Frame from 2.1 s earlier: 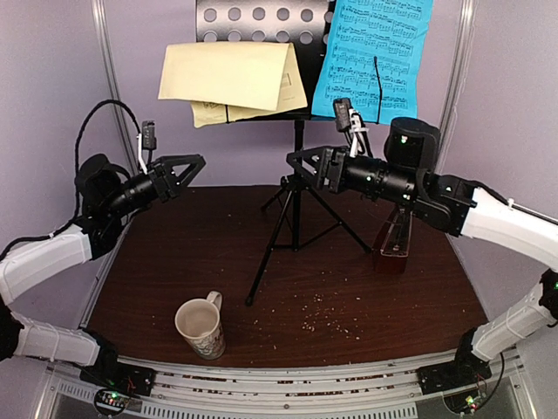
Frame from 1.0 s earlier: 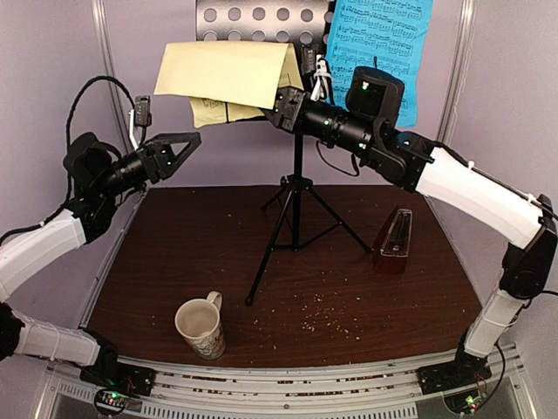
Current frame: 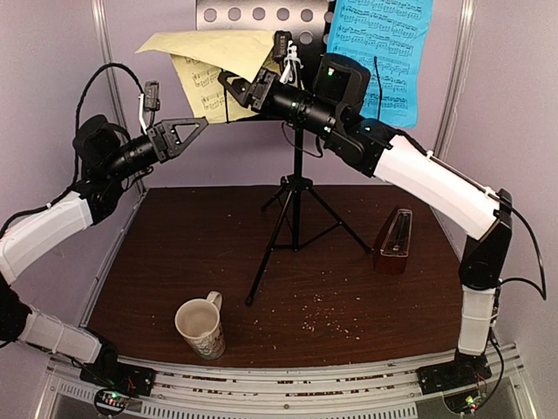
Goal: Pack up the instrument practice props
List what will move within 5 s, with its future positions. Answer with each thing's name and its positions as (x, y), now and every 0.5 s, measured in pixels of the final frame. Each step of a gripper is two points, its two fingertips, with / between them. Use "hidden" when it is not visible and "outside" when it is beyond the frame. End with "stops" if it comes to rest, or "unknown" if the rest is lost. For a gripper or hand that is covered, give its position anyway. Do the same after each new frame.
yellow sheet music: (220, 70) (219, 69) (218, 72) (205, 81) (170, 101) (156, 149) (126, 205) (116, 210) (161, 240) (193, 259) (203, 258)
left gripper: (206, 120)/(208, 124) (207, 120)/(208, 123) (204, 120)/(206, 124) (189, 122)/(191, 125) (152, 133)/(154, 136) (116, 161)/(118, 163) (94, 170)/(97, 173) (113, 176)/(115, 179) (178, 219)/(177, 223) (203, 231)/(197, 240) (181, 188)/(171, 193)
right gripper: (220, 74)/(218, 79) (217, 75)/(216, 79) (219, 80)/(218, 84) (221, 86)/(220, 90) (218, 77)/(217, 82) (217, 78)/(216, 84) (225, 81)/(223, 86) (257, 77)/(255, 83) (327, 94)/(313, 102) (351, 143)/(328, 153) (330, 191)/(315, 196)

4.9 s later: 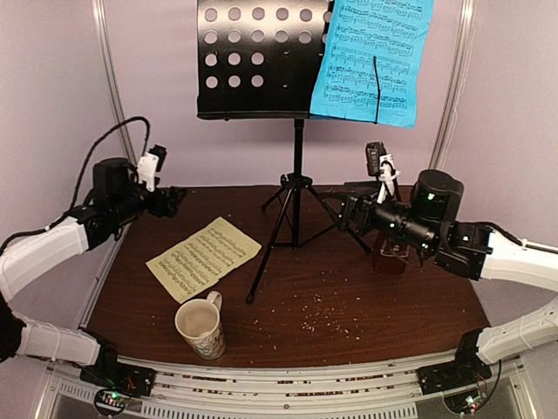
blue sheet music: (372, 58) (372, 58) (371, 58) (371, 59) (375, 64) (379, 68) (360, 68) (355, 67) stops
black tripod music stand: (299, 113) (299, 113) (298, 113) (297, 114) (297, 120) (300, 121) (289, 120) (284, 119) stops
left gripper: (186, 191)/(175, 196) (158, 171)/(146, 174) (156, 170)/(144, 172) (155, 169)/(143, 172) (156, 170)/(144, 173) (156, 171)/(144, 173) (156, 171)/(143, 173) (155, 170)/(143, 173) (147, 167)/(134, 170) (168, 133)/(179, 140) (239, 104)/(253, 112)
right gripper: (333, 189)/(317, 195) (313, 201)/(302, 204) (299, 172)/(290, 175) (294, 159)/(284, 163) (294, 167)/(284, 170) (295, 178)/(284, 180) (280, 176)/(268, 177) (274, 175)/(260, 174) (309, 202)/(298, 201) (382, 174)/(367, 175) (421, 110)/(415, 122)

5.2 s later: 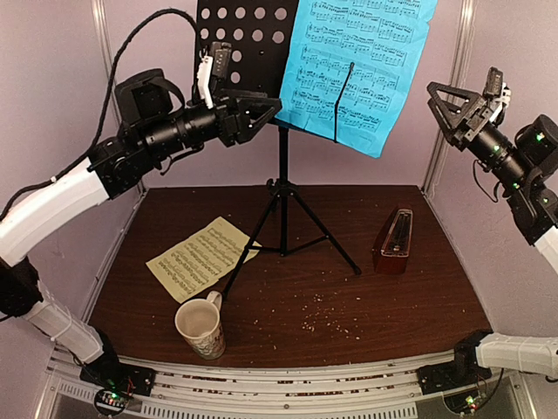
blue sheet music: (354, 67) (354, 67) (354, 67) (358, 65) (358, 65) (358, 65) (359, 65) (361, 65) (394, 63) (467, 64) (487, 98)
left gripper: (270, 96)/(281, 104) (316, 95)/(318, 100) (338, 87)/(340, 92) (346, 90)/(347, 94) (350, 90)/(352, 95) (352, 89)/(354, 94) (355, 92)/(357, 97) (358, 96)/(360, 101) (359, 97)/(361, 102) (359, 98)/(360, 104) (345, 102)/(349, 113)
right gripper: (430, 85)/(429, 102) (407, 83)/(407, 98) (402, 76)/(400, 81) (398, 78)/(397, 82) (398, 79)/(397, 83) (399, 79)/(397, 83) (400, 79)/(398, 83) (400, 79)/(398, 84) (426, 88)/(424, 91) (498, 100)/(494, 102) (530, 120)/(525, 122)

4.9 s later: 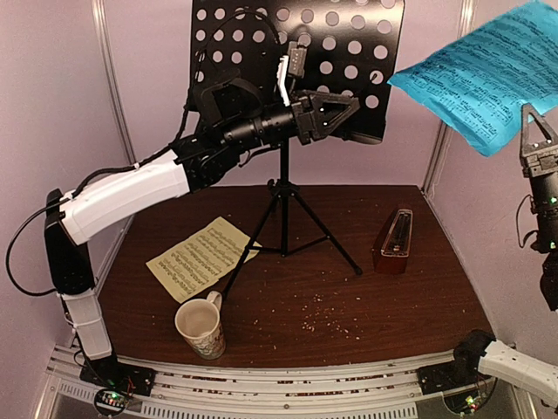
blue sheet music: (488, 79) (485, 145) (453, 181) (412, 209) (372, 237) (366, 238) (362, 238) (357, 236) (352, 235) (268, 238) (213, 235)
left gripper: (357, 100)/(358, 107) (316, 109)/(327, 129) (305, 140)/(319, 168) (302, 177)/(318, 210) (299, 214)/(317, 252) (299, 209)/(312, 246) (298, 202)/(308, 237) (301, 201)/(306, 225) (296, 222)/(298, 226) (231, 217)/(233, 221) (186, 230)/(187, 234)
right gripper: (528, 105)/(523, 107) (533, 159)/(528, 161) (498, 176)/(495, 180) (453, 185)/(451, 188) (408, 193)/(407, 197) (405, 193)/(404, 197) (404, 193)/(403, 197) (402, 194)/(400, 198) (399, 194)/(393, 204) (391, 201)/(380, 207) (387, 202)/(376, 208)

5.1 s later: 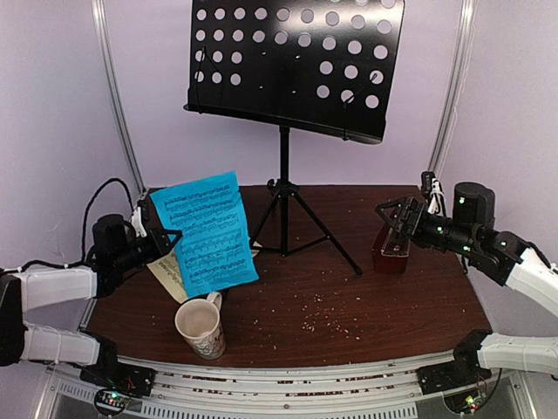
blue sheet music: (207, 235) (201, 253) (204, 257) stops
black tripod music stand: (285, 118) (285, 118) (285, 118) (285, 118) (285, 118) (285, 118) (292, 121) (298, 127) (291, 131) stops
left gripper: (181, 232)/(182, 236) (176, 254)/(176, 257) (164, 236)/(169, 242) (204, 211)/(194, 219) (260, 209)/(265, 215) (269, 212)/(274, 217) (276, 217)/(283, 221) (288, 229)/(296, 231) (285, 233)/(294, 235) (243, 209)/(263, 223) (258, 195)/(274, 214)
right gripper: (387, 202)/(376, 209) (391, 199)/(380, 205) (397, 196)/(385, 201) (405, 193)/(394, 197) (404, 196)/(393, 201) (399, 199)/(388, 205) (398, 199)/(387, 205) (394, 199)/(383, 204) (392, 199)/(381, 203) (393, 198)/(382, 203) (398, 196)/(386, 200)

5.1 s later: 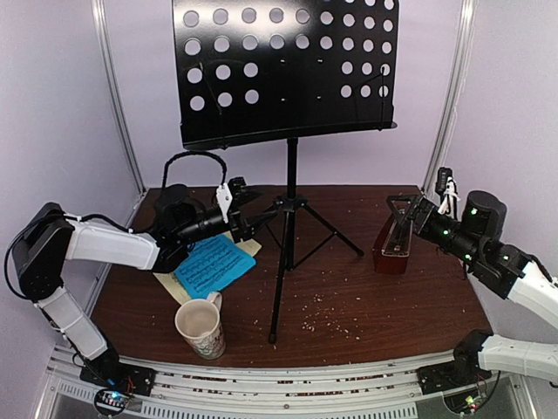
left gripper: (262, 193)/(277, 212) (275, 196)/(285, 211) (278, 198)/(284, 208) (281, 199)/(283, 206) (281, 200)/(283, 205) (280, 199)/(281, 203) (274, 196)/(276, 203) (260, 190)/(266, 204) (277, 196)/(283, 209) (283, 199)/(285, 208) (283, 201)/(285, 207)

